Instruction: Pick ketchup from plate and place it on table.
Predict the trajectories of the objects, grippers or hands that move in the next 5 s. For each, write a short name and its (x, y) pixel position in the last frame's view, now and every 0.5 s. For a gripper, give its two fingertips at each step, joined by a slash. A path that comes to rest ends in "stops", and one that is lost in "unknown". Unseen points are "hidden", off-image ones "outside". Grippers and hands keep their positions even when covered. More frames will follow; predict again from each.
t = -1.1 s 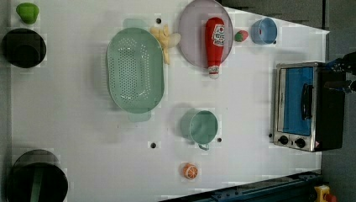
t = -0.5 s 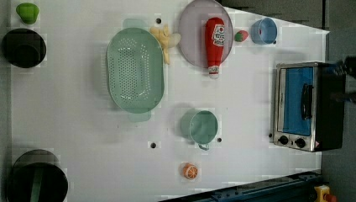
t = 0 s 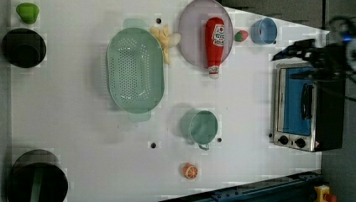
red plush ketchup bottle: (215, 45) (215, 45) (215, 45) (215, 45) (215, 45) (215, 44) (222, 40) (257, 30) (299, 49) (281, 87) (260, 102)
black robot gripper: (273, 59)/(290, 76) (244, 60)/(262, 71) (227, 45)/(246, 52) (212, 40)/(231, 46) (205, 42)/(224, 47) (204, 44)/(220, 47) (211, 40)/(226, 42) (243, 28)/(262, 31) (285, 45)/(306, 47) (268, 84)/(286, 87) (254, 95)/(271, 101)

